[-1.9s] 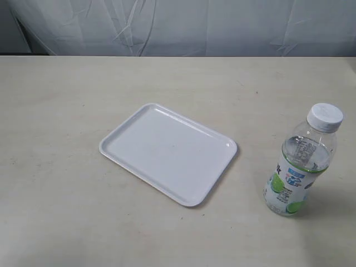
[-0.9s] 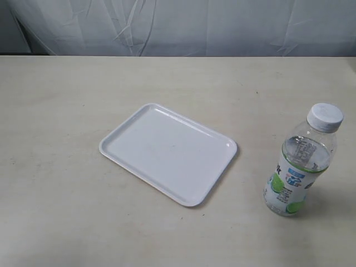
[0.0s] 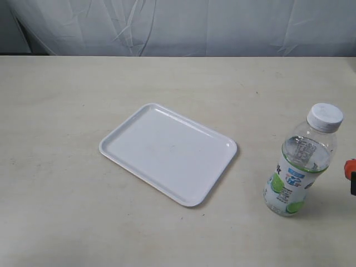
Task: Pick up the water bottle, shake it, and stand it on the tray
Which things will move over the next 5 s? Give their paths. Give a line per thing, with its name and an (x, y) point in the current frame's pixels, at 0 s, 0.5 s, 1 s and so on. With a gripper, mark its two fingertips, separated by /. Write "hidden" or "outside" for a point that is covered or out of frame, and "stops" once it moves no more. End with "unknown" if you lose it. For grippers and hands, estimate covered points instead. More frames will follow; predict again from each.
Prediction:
clear water bottle with white cap: (301, 164) (301, 164) (301, 163) (301, 160) (297, 155) (291, 149) (286, 142) (276, 122) (247, 104) (225, 92) (274, 64)
black gripper with orange fingers: (344, 169)/(355, 139) (326, 174)/(334, 140) (307, 176)/(314, 141) (290, 164)/(300, 138) (274, 158)/(288, 136) (258, 155)/(277, 134) (262, 148)/(273, 130) (247, 146)/(263, 117) (212, 134)/(231, 100) (190, 126)/(211, 90) (242, 86)/(261, 63)

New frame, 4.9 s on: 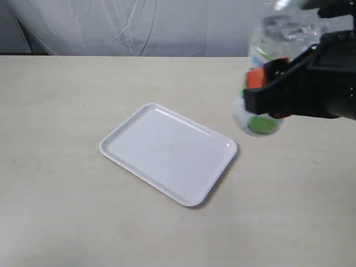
clear water bottle with white cap: (279, 58) (243, 102) (218, 93) (209, 87) (194, 96) (187, 102) (207, 68) (201, 52) (189, 70) (151, 78) (147, 88)
black gripper with orange fingers: (246, 80)/(265, 57) (215, 131)/(231, 101) (189, 128)/(205, 93) (179, 120)/(195, 85) (169, 132)/(187, 99) (164, 139)/(183, 108) (177, 97)/(194, 67) (171, 80)/(188, 48) (163, 95)/(178, 69) (129, 95)/(146, 76) (128, 105)/(143, 88)

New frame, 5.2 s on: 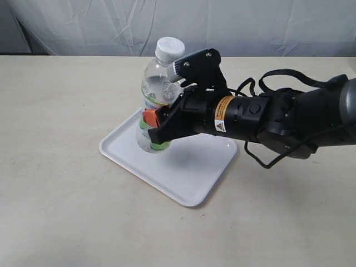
clear water bottle with white cap: (160, 97) (165, 107) (168, 111) stops
black gripper with orange fingers: (142, 116)/(155, 100) (149, 125)/(160, 109) (152, 133)/(165, 116) (157, 143)/(173, 120) (192, 163)/(201, 130) (216, 179)/(222, 140) (270, 170)/(279, 132) (337, 143)/(352, 110) outside outside outside

